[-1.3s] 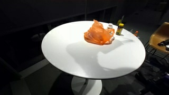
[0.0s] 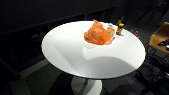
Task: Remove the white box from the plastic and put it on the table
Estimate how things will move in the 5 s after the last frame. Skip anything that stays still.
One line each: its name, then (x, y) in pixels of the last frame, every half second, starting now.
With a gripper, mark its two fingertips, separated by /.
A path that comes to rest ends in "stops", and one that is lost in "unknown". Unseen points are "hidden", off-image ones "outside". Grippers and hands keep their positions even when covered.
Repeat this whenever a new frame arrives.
gripper: outside outside (136, 0)/(125, 2) (136, 1)/(124, 2) (131, 9)/(120, 11) (122, 20)/(113, 22) (114, 25)/(106, 27) (108, 29)/(100, 32) (105, 33)/(98, 36) (104, 34)/(97, 37) (102, 35)/(98, 37)

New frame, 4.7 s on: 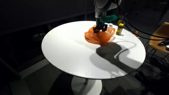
white box: hidden hidden (101, 27) (107, 24) (115, 26) (123, 29) (123, 34) (121, 38) stops
gripper: (103, 36)/(97, 37) (101, 33)/(97, 34) (103, 26)/(98, 27) (109, 23)/(104, 24) (118, 25)/(113, 26) (125, 29)/(120, 30) (126, 34)/(121, 34) (126, 35)/(119, 37) (127, 28)/(118, 30) (127, 19)/(119, 22) (130, 8)/(121, 11)

